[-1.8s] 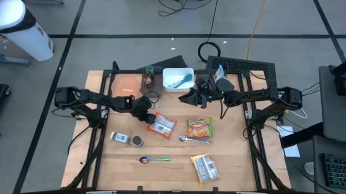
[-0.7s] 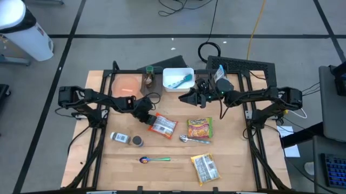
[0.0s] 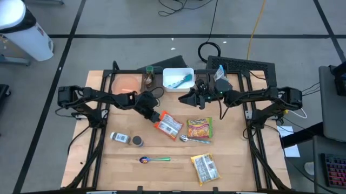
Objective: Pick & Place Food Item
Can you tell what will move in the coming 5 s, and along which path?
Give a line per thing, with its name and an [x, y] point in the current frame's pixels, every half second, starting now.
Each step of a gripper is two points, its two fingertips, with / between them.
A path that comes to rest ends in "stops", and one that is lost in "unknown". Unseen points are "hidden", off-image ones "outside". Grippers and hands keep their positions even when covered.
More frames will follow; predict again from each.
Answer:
robot's left gripper: [161, 121]/[161, 121] [166, 120]/[166, 120] [167, 121]/[167, 121] [167, 124]/[167, 124] [167, 124]/[167, 124] [167, 124]/[167, 124] [167, 124]/[167, 124] [168, 119]/[169, 120] [169, 119]/[170, 121] [166, 121]/[168, 123] [164, 123]/[166, 125]
robot's right gripper: [180, 101]/[178, 99] [184, 112]/[183, 109] [179, 115]/[178, 111] [172, 118]/[172, 115] [172, 115]/[172, 112] [172, 119]/[172, 117] [172, 119]/[172, 118] [172, 119]/[172, 119] [172, 119]/[172, 119] [172, 115]/[172, 115] [171, 113]/[171, 113]

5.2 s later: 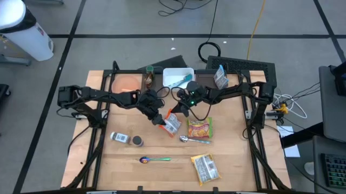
orange noodle packet: [170, 123] [170, 123] [169, 120] [168, 114] [168, 109] [172, 107] [177, 106] [178, 105] [180, 105] [182, 99] [185, 86]
robot's left gripper: [164, 123]/[165, 125] [164, 123]/[164, 123] [165, 123]/[165, 123] [166, 117]/[166, 117] [164, 108]/[164, 108] [170, 105]/[170, 105] [174, 105]/[174, 105] [174, 104]/[174, 104] [175, 104]/[175, 104] [174, 98]/[175, 101] [164, 79]/[165, 84]
robot's right gripper: [170, 111]/[170, 111] [170, 111]/[170, 111] [170, 111]/[170, 111] [173, 104]/[172, 102] [181, 98]/[179, 92] [180, 102]/[178, 95] [178, 103]/[176, 96] [179, 103]/[177, 98] [178, 100]/[178, 100] [178, 99]/[178, 99] [181, 88]/[181, 88]

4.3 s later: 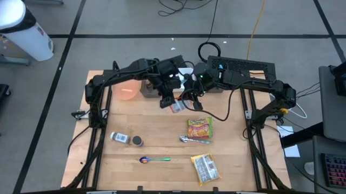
orange noodle packet: [181, 105] [183, 91] [186, 78] [189, 65] [201, 68] [212, 70] [217, 70] [217, 71] [216, 72] stops
robot's left gripper: [175, 101]/[175, 103] [170, 88]/[171, 93] [156, 68]/[158, 73] [159, 67]/[161, 72] [166, 75]/[168, 80] [172, 77]/[173, 82] stops
robot's right gripper: [178, 100]/[178, 100] [180, 94]/[180, 94] [184, 75]/[184, 75] [192, 60]/[192, 60] [212, 64]/[212, 64] [217, 70]/[217, 70] [221, 70]/[221, 70] [220, 71]/[220, 71] [217, 71]/[217, 71] [218, 73]/[218, 73] [220, 73]/[220, 73]

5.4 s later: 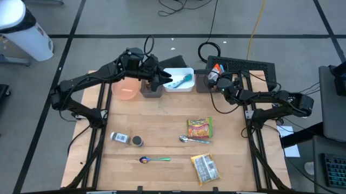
robot's left gripper: [172, 76]/[173, 80] [172, 76]/[173, 80] [172, 75]/[173, 79] [172, 75]/[173, 79] [172, 75]/[173, 79] [171, 75]/[173, 79] [165, 69]/[166, 73] [149, 73]/[150, 78] [148, 105]/[148, 110] [146, 119]/[147, 124] [155, 113]/[157, 117]
robot's right gripper: [218, 74]/[218, 74] [218, 74]/[218, 74] [218, 76]/[218, 76] [217, 76]/[217, 76] [216, 76]/[218, 76] [215, 75]/[219, 74] [218, 70]/[222, 69] [203, 78]/[205, 76] [190, 91]/[190, 89] [185, 93]/[185, 91] [185, 100]/[183, 99]

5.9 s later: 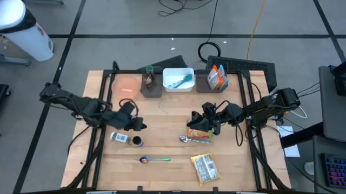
robot's left gripper: [140, 129]/[145, 129] [120, 141]/[126, 140] [121, 142]/[127, 141] [114, 139]/[119, 144] [106, 132]/[109, 138] [111, 128]/[112, 138] [122, 130]/[121, 141] [121, 133]/[120, 143] [121, 133]/[120, 143] [120, 134]/[119, 141] [116, 134]/[117, 141]
robot's right gripper: [190, 126]/[187, 125] [189, 126]/[186, 124] [187, 126]/[185, 124] [187, 115]/[184, 113] [185, 102]/[183, 101] [185, 99]/[183, 98] stops

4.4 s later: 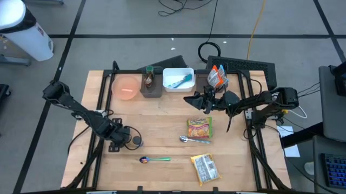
white-capped spice jar: [121, 138] [122, 136] [126, 130] [137, 114] [151, 106] [162, 109] [166, 106] stops
robot's left gripper: [120, 133]/[119, 142] [117, 134]/[117, 141] [122, 127]/[123, 135] [134, 111]/[137, 117] [152, 103]/[155, 109] [162, 107]/[164, 113] [166, 103]/[168, 109] [166, 103]/[168, 108] [167, 104]/[168, 110] [167, 105]/[168, 110] [166, 101]/[169, 109]
robot's right gripper: [185, 99]/[183, 98] [185, 99]/[183, 98] [186, 99]/[184, 97] [181, 105]/[180, 103] [168, 108]/[167, 102] [169, 103]/[168, 95] [170, 107]/[169, 99] [169, 104]/[168, 96] [170, 104]/[168, 98] stops

